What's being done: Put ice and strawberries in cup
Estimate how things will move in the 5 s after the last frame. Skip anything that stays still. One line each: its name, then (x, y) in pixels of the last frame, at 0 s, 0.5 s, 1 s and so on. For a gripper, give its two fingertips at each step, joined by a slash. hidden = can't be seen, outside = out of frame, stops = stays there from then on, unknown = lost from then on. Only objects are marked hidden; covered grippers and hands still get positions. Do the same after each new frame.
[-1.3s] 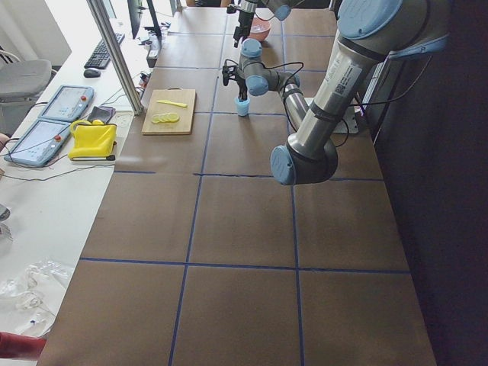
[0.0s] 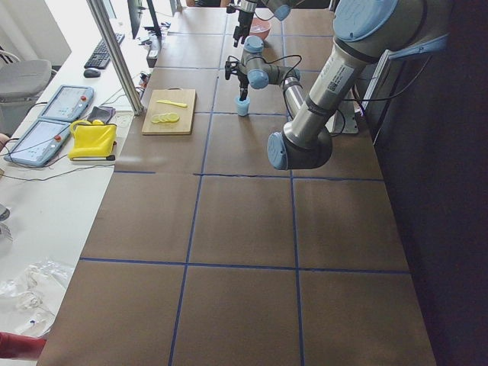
left gripper: (242, 101)/(244, 98) (230, 129)/(230, 126) (218, 159)/(216, 155) (202, 219)/(200, 214) (191, 258)/(189, 252) (193, 259)/(192, 254) (200, 267)/(201, 262) (207, 276)/(208, 270) stops
right gripper: (236, 47)/(239, 45) (233, 33)/(235, 31) (230, 19)/(231, 17) outside outside (236, 10)/(236, 8) stops

